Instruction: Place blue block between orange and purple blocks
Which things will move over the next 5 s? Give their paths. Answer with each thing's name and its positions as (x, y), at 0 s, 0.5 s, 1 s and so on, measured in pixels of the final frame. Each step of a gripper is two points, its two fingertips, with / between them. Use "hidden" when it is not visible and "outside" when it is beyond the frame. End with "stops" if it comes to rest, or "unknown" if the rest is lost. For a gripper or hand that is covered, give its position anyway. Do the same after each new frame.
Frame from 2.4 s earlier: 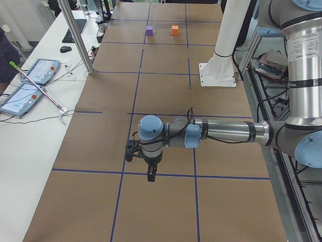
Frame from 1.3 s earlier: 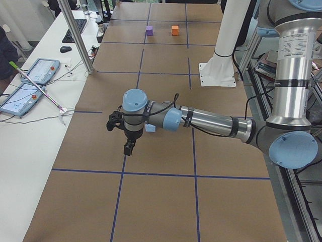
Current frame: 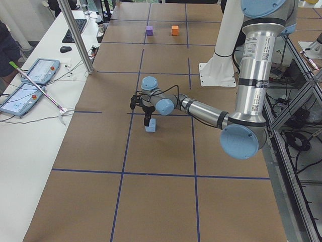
light blue block: (150, 126) (150, 124) (150, 123) (150, 122) (153, 104) (156, 84) (158, 71) stops
robot's left gripper: (147, 126)/(150, 115) (149, 130)/(151, 118) (149, 130)/(151, 120) (149, 121)/(151, 114) (151, 94)/(152, 89) (157, 79)/(158, 74) (156, 74)/(157, 69) (157, 74)/(158, 70) (156, 73)/(157, 66) (147, 70)/(149, 62) (133, 91)/(138, 82)
robot's right gripper: (160, 5)/(160, 1) (160, 5)/(160, 1) (160, 5)/(160, 1) (160, 5)/(160, 1) (160, 5)/(160, 1) (160, 5)/(160, 1) (160, 5)/(160, 1) (160, 5)/(160, 1) (160, 5)/(160, 1) (158, 5)/(157, 1) (153, 7)/(151, 4)

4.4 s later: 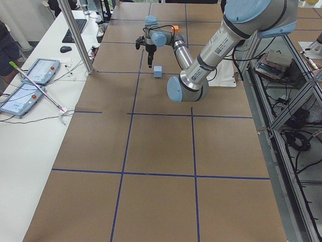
light blue block: (158, 72) (158, 72) (158, 72) (158, 72) (158, 72) (158, 72) (158, 72) (158, 72) (157, 69) (155, 64) (155, 53)
robot's left gripper: (150, 68)/(152, 61) (137, 84)/(142, 76) (124, 109)/(130, 99) (124, 138)/(131, 124) (129, 143)/(136, 128) stops
robot's right gripper: (159, 5)/(159, 1) (155, 6)/(153, 3) (148, 15)/(148, 12) (150, 35)/(150, 31) (155, 52)/(156, 47) (156, 65)/(157, 58) (154, 71)/(155, 64) (156, 74)/(156, 67) (156, 75)/(157, 69) (153, 68)/(154, 64) (154, 50)/(154, 46)

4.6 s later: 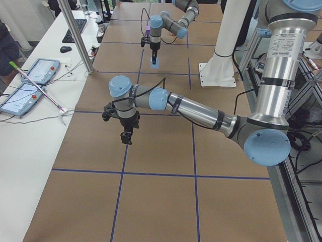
light blue block: (154, 63) (156, 50) (157, 37) (158, 26) (162, 26) (162, 28) (162, 30) stops
robot's left gripper: (130, 144)/(137, 129) (130, 144)/(137, 129) (130, 144)/(137, 129) (130, 144)/(137, 129) (130, 143)/(137, 129) (130, 143)/(137, 128) (130, 143)/(137, 128) (130, 142)/(136, 128) (130, 141)/(136, 127) (131, 143)/(138, 128) (138, 156)/(144, 140)
robot's right gripper: (153, 64)/(154, 60) (154, 45)/(153, 42) (154, 32)/(153, 28) (158, 28)/(157, 25) (160, 29)/(160, 25) (160, 30)/(160, 27) (161, 32)/(161, 29) (161, 33)/(161, 29) (159, 26)/(158, 21) (161, 8)/(159, 4) (165, 2)/outside

